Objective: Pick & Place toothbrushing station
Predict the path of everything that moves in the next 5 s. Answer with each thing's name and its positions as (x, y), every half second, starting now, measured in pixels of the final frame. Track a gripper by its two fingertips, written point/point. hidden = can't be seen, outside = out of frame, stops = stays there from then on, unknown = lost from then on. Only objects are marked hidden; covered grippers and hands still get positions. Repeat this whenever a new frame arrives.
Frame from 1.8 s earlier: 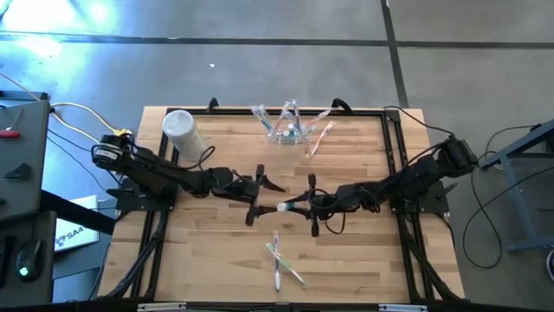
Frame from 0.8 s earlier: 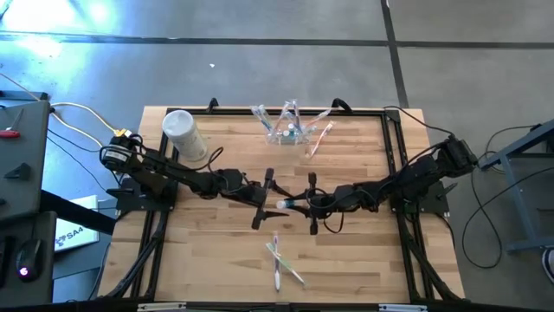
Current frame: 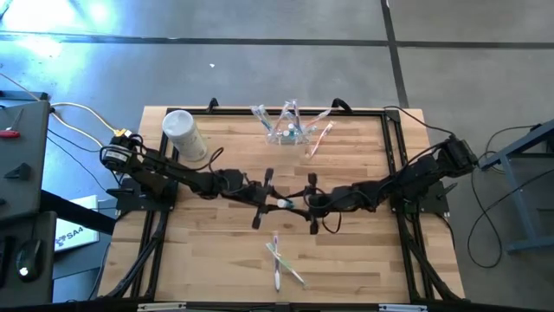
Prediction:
small toothpaste tube with white cap: (286, 204) (285, 198) (287, 198) (288, 198) (288, 197) (288, 196) (288, 194) (291, 189) (293, 168) (293, 145) (290, 133)
robot's left gripper: (292, 205)/(291, 209) (291, 198)/(291, 202) (293, 198)/(292, 201) (293, 197)/(293, 201) (293, 196)/(293, 200) (293, 194)/(293, 198) (293, 194)/(293, 198) (294, 189)/(294, 203) (278, 170)/(283, 187) (264, 166)/(270, 183) (262, 164)/(268, 180)
robot's right gripper: (286, 208)/(286, 198) (297, 207)/(298, 190) (290, 205)/(290, 190) (288, 202)/(287, 190) (288, 204)/(287, 195) (287, 198)/(286, 190) (287, 196)/(287, 191) (287, 196)/(287, 190) (295, 165)/(296, 160) (289, 144)/(290, 139) (285, 133)/(287, 129)

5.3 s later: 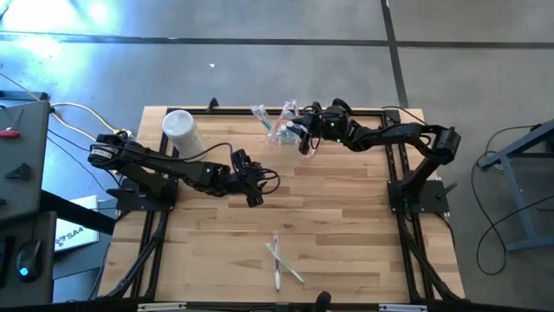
wrapped orange toothbrush: (320, 140) (320, 140) (320, 140) (320, 140) (320, 140) (320, 140) (320, 140) (320, 140) (322, 140) (331, 143) (339, 146)
robot's left gripper: (261, 164)/(267, 181) (261, 164)/(267, 181) (261, 164)/(267, 181) (261, 165)/(267, 182) (259, 171)/(264, 188) (259, 172)/(264, 189) (259, 173)/(264, 190) (259, 174)/(264, 191) (261, 174)/(265, 191) (261, 177)/(264, 195) (267, 189)/(266, 207)
robot's right gripper: (287, 127)/(288, 123) (288, 128)/(289, 123) (288, 126)/(290, 122) (285, 130)/(293, 116) (302, 152)/(308, 139) (319, 149)/(330, 145) (317, 148)/(328, 146) (321, 136)/(332, 137) (323, 131)/(334, 133) (331, 136)/(335, 136) (338, 139)/(338, 139)

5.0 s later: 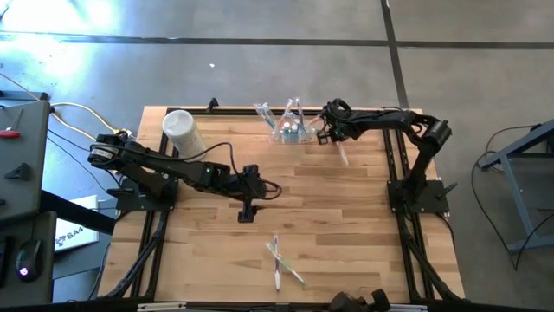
wrapped orange toothbrush: (339, 146) (346, 161) (351, 172) hidden (299, 195) (299, 195) (299, 196) (297, 195) (298, 196) (292, 179) (275, 136)
robot's left gripper: (267, 189)/(266, 207) (274, 211)/(267, 229) (279, 204)/(275, 223) (289, 195)/(288, 215) (296, 194)/(295, 214) (303, 191)/(302, 212) (308, 188)/(308, 208) (309, 194)/(309, 197) (308, 197)/(308, 199) (299, 179)/(300, 181) (279, 135)/(280, 137)
robot's right gripper: (338, 139)/(338, 139) (342, 142)/(343, 142) (331, 160)/(331, 160) (311, 186)/(311, 186) (297, 197)/(297, 197) (297, 198)/(297, 197) (297, 199)/(297, 199) (297, 199)/(297, 198) (298, 207)/(298, 199) (309, 213)/(315, 190) (314, 219)/(320, 195)

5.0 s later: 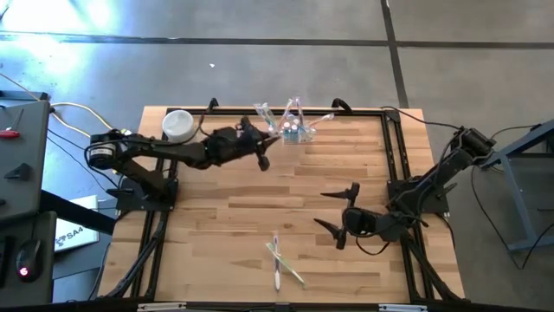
wrapped orange toothbrush: (275, 136) (270, 127) (268, 122) stops
robot's left gripper: (279, 135)/(280, 137) (268, 117)/(269, 119) (271, 121)/(272, 122) (274, 125)/(275, 126) (272, 122)/(278, 130) (269, 113)/(277, 123) (271, 134)/(275, 148) (270, 166)/(271, 183) (265, 187)/(267, 204) stops
robot's right gripper: (314, 219)/(320, 195) (312, 215)/(319, 192) (312, 216)/(319, 193) (312, 228)/(314, 204) (313, 229)/(314, 205) (313, 233)/(314, 209) (311, 235)/(310, 211) (312, 240)/(308, 217) (302, 261)/(299, 239) (285, 265)/(287, 244) (284, 263)/(288, 244)

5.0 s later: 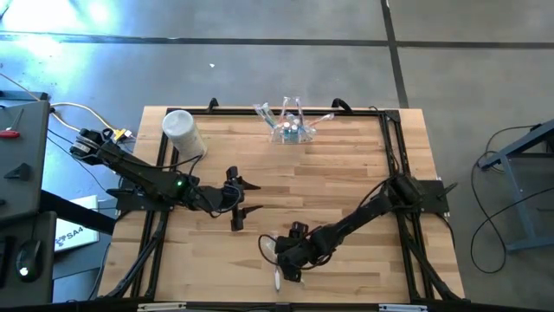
wrapped green toothbrush: (286, 264) (286, 264) (285, 263) (303, 229) (321, 196) (334, 165) (327, 143) (319, 122) (303, 112) (300, 107) (308, 106)
robot's left gripper: (261, 188)/(263, 206) (259, 189)/(261, 206) (257, 194)/(259, 210) (256, 198)/(258, 214) (256, 199)/(258, 215) (256, 196)/(258, 213) (257, 191)/(259, 208) (266, 170)/(269, 187) (266, 153)/(269, 169) (263, 157)/(267, 172) (265, 158)/(270, 173)
robot's right gripper: (284, 263)/(288, 244) (284, 268)/(289, 250) (288, 260)/(291, 252) (295, 252)/(295, 251) (310, 206)/(311, 206) (329, 170)/(329, 169) (319, 145)/(319, 144) (315, 126)/(315, 126) (300, 116)/(300, 116) (300, 110)/(300, 110) (307, 110)/(307, 109)

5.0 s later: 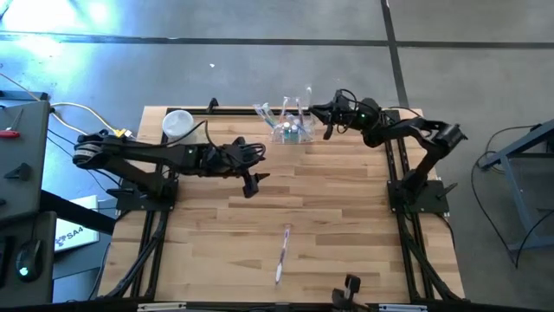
robot's left gripper: (265, 158)/(270, 173) (271, 165)/(275, 179) (271, 165)/(275, 179) (271, 165)/(275, 179) (271, 166)/(275, 180) (271, 166)/(275, 180) (272, 166)/(275, 180) (271, 166)/(275, 180) (271, 166)/(275, 180) (271, 166)/(275, 180) (270, 202)/(270, 219)
robot's right gripper: (307, 110)/(307, 109) (303, 111)/(304, 111) (303, 110)/(303, 109) (301, 113)/(301, 113) (302, 112)/(302, 112) (303, 114)/(304, 113) (301, 119)/(302, 117) (303, 119)/(308, 113) (307, 114)/(313, 108) (310, 106)/(318, 99) (317, 145)/(320, 134)

